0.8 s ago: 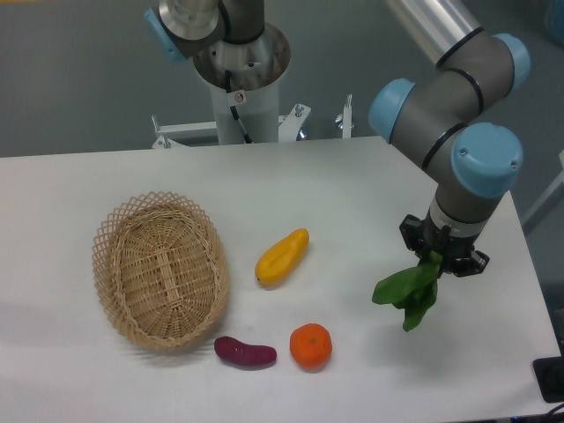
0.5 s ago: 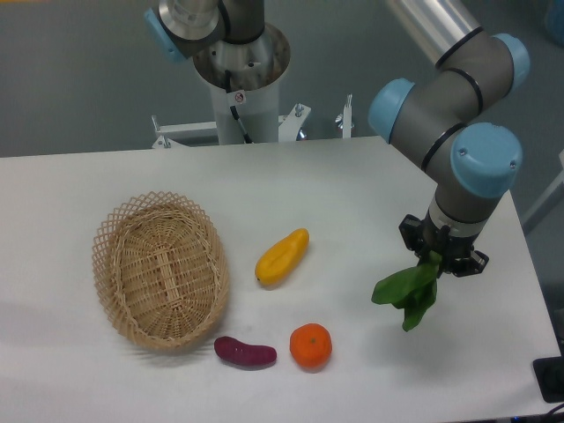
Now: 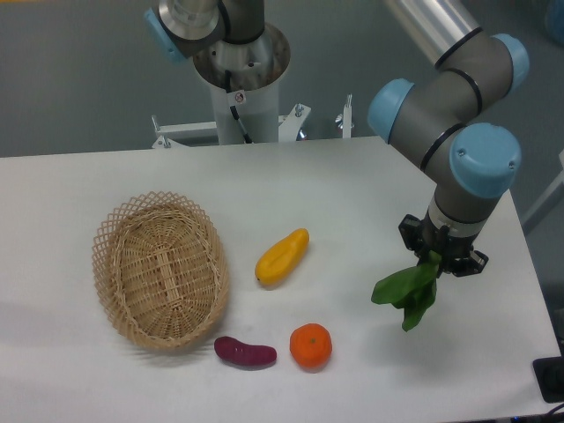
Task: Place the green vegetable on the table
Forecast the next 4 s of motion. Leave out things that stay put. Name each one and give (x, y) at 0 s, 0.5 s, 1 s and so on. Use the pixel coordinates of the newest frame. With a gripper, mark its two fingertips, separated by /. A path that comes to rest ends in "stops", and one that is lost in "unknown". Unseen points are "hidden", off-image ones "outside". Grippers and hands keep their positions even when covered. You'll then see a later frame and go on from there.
green bok choy: (417, 282) (402, 271) (351, 237) (318, 208) (289, 189) (288, 195) stops
gripper: (436, 270)/(424, 263) (423, 262)/(411, 255) (372, 231)/(363, 223) (342, 208)/(336, 199) (312, 194)/(302, 175) (310, 201)/(291, 165) (348, 220)/(325, 183) (405, 252)/(373, 215) (449, 274)/(411, 239)

